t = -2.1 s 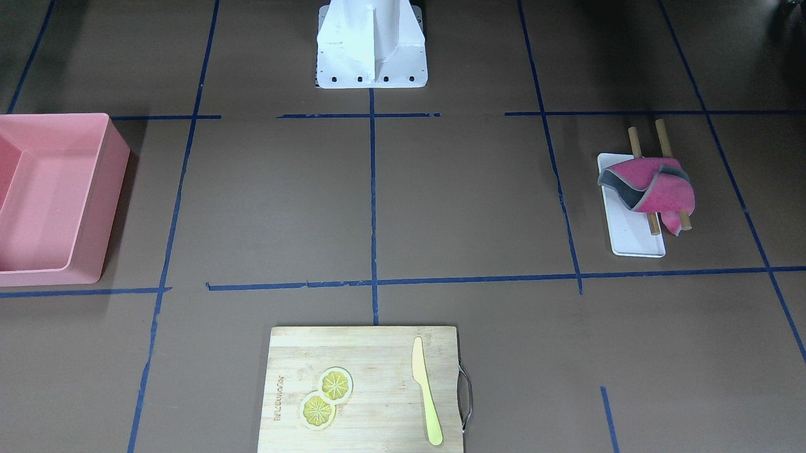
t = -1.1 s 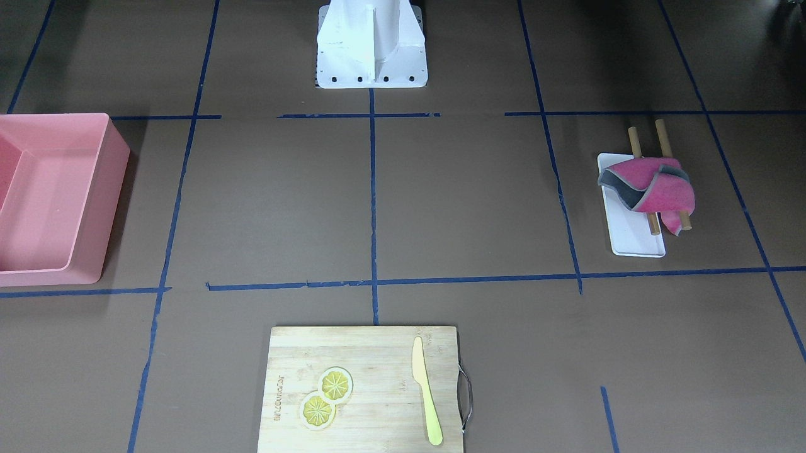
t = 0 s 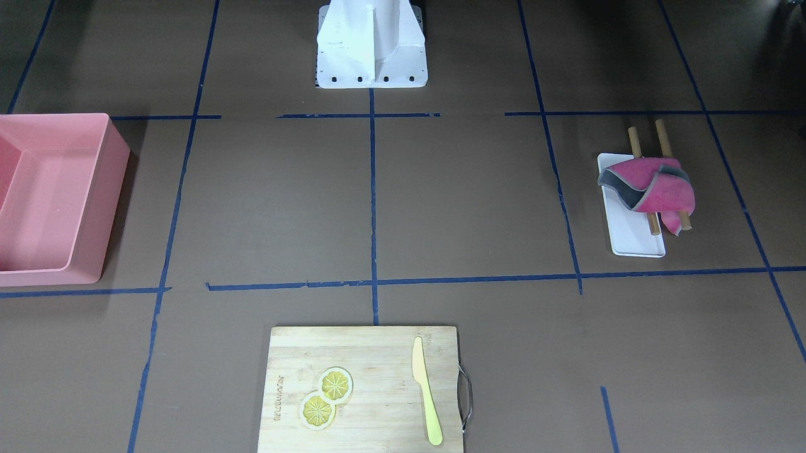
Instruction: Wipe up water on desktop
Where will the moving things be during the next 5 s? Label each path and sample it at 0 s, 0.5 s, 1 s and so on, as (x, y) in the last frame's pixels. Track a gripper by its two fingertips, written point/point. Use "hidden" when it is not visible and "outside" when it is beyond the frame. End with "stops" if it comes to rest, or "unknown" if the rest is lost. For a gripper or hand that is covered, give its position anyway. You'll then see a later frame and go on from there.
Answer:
robot's left gripper: outside/(802, 137) (762, 179)/(717, 168) (723, 209)/(682, 200) (708, 210)/(670, 201) (707, 204)/(671, 197) (702, 201)/(672, 194) (691, 197)/(676, 193) (681, 190)/(677, 189) (690, 193)/(670, 188) stops

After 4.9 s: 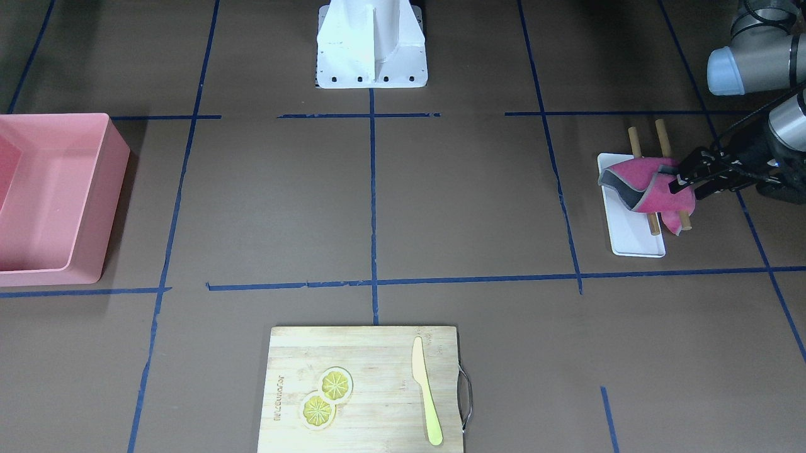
pink cloth with grey trim: (651, 189) (651, 189) (658, 176) (666, 162) (656, 156) (611, 165) (566, 175) (522, 178) (477, 159) (433, 139) (405, 126)
robot's left gripper: (694, 194)/(670, 189) (690, 194)/(674, 191) (682, 192)/(680, 192) (691, 179)/(690, 179) (698, 133)/(697, 132) (674, 149)/(672, 149) (600, 171)/(598, 171) (538, 177)/(536, 177) (469, 153)/(467, 153) (432, 134)/(430, 134) (412, 123)/(410, 123)
robot's right gripper: outside outside outside outside outside outside (178, 174)/(126, 204) (320, 146)/(276, 181) (373, 122)/(334, 158) (388, 114)/(349, 151) (397, 109)/(359, 145)

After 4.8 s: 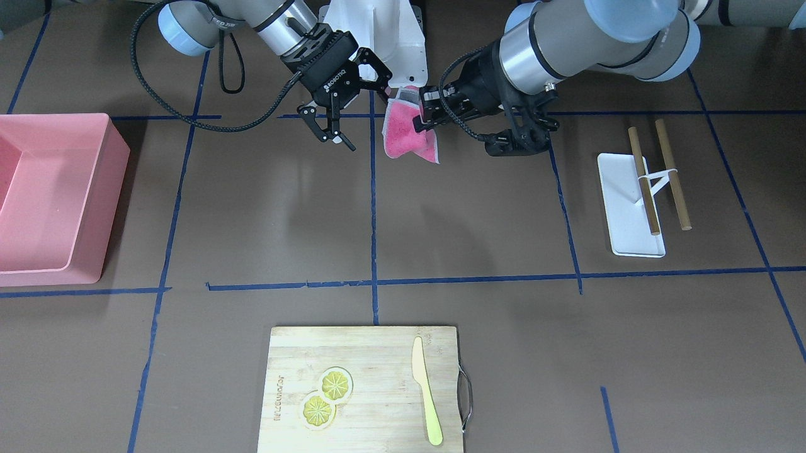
pink cloth with grey trim: (408, 128) (401, 124) (398, 123) (395, 123) (394, 124) (394, 125) (394, 125) (392, 132) (380, 139) (359, 133) (325, 127)
robot's left gripper: (419, 127)/(417, 127) (408, 121)/(406, 121) (406, 123)/(404, 123) (402, 122)/(401, 122) (401, 122)/(399, 122) (402, 123)/(400, 123) (401, 123)/(399, 123) (415, 122)/(387, 119) (428, 122)/(383, 118) (475, 148)/(433, 150) (577, 194)/(535, 192)
robot's right gripper: (393, 112)/(355, 148) (399, 107)/(362, 142) (401, 101)/(365, 138) (404, 98)/(368, 135) (405, 98)/(370, 134) (396, 115)/(388, 123) (392, 117)/(391, 118) (393, 115)/(392, 116) (392, 115)/(391, 116) (368, 112)/(367, 113) (325, 101)/(324, 102)

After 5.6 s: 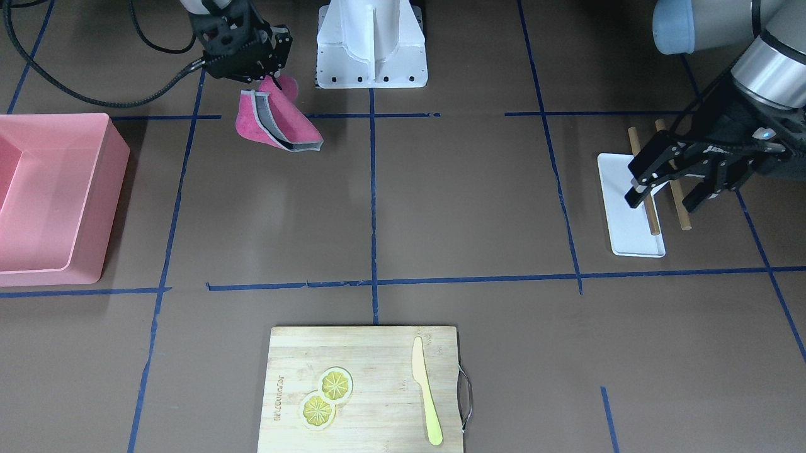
pink cloth with grey trim: (276, 120) (274, 145) (271, 171) (269, 194) (265, 205) (261, 215) (272, 208) (291, 190) (277, 189) (214, 211) (152, 232)
robot's left gripper: (684, 208)/(631, 204) (719, 198)/(667, 197) (727, 194)/(676, 194) (728, 188)/(676, 188) (755, 182)/(703, 182) outside/(754, 178) outside/(763, 180) stops
robot's right gripper: (278, 88)/(277, 88) (285, 124)/(284, 125) (275, 158)/(274, 158) (241, 193)/(239, 194) (194, 240)/(192, 240) (220, 230)/(219, 230) (295, 157)/(294, 157) (309, 137)/(308, 137) (256, 186)/(255, 186) (186, 231)/(185, 231) (140, 217)/(138, 217)

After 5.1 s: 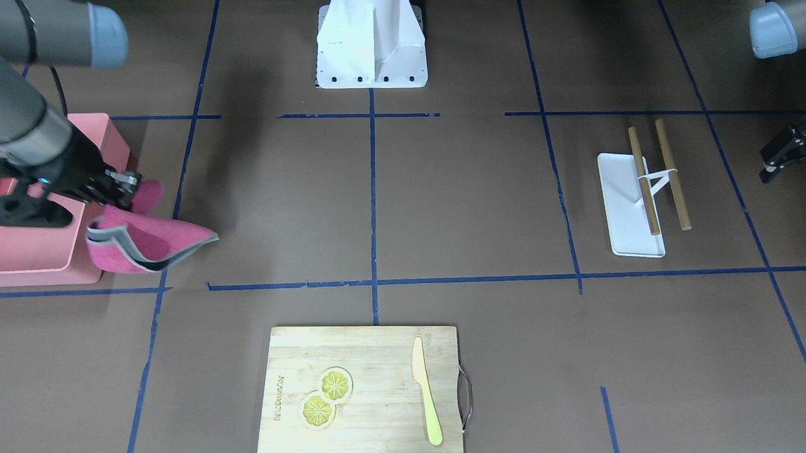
pink cloth with grey trim: (144, 235) (93, 215) (42, 196) (19, 195) (27, 216) (32, 226) stops
robot's left gripper: outside/(765, 179) outside/(765, 179) outside/(765, 179) outside/(765, 178) outside/(765, 180) outside/(765, 179) outside/(792, 166) outside outside outside outside
robot's right gripper: (129, 210)/(128, 210) outside outside outside outside outside outside outside outside outside outside

